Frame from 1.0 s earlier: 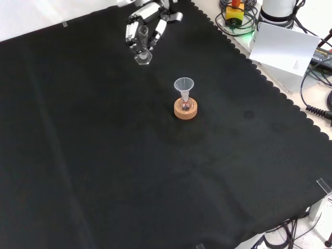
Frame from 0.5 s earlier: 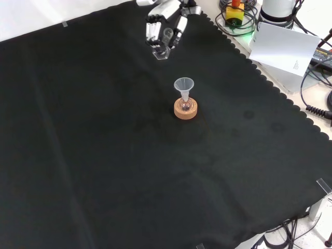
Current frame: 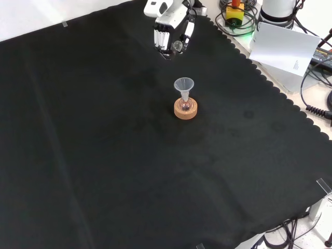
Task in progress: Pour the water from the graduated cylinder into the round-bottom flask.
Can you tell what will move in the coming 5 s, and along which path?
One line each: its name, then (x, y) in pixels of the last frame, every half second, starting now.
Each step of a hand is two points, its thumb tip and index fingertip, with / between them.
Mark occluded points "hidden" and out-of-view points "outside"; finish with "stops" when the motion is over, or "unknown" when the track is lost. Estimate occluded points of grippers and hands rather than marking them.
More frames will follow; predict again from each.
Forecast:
clear graduated cylinder: (173, 49) (174, 52) (175, 54) (177, 56) (178, 57) (178, 59) (177, 59) (177, 59) (178, 59) (180, 60) (182, 60)
white five-fingered robot hand: (182, 50)/(168, 53) (184, 53)/(169, 59) (185, 55)/(171, 63) (186, 56)/(173, 65) (187, 58)/(174, 67) (186, 60)/(173, 69) (185, 60)/(172, 69) (185, 59)/(173, 68) (186, 57)/(173, 68) (188, 58)/(175, 69) (189, 58)/(176, 70)

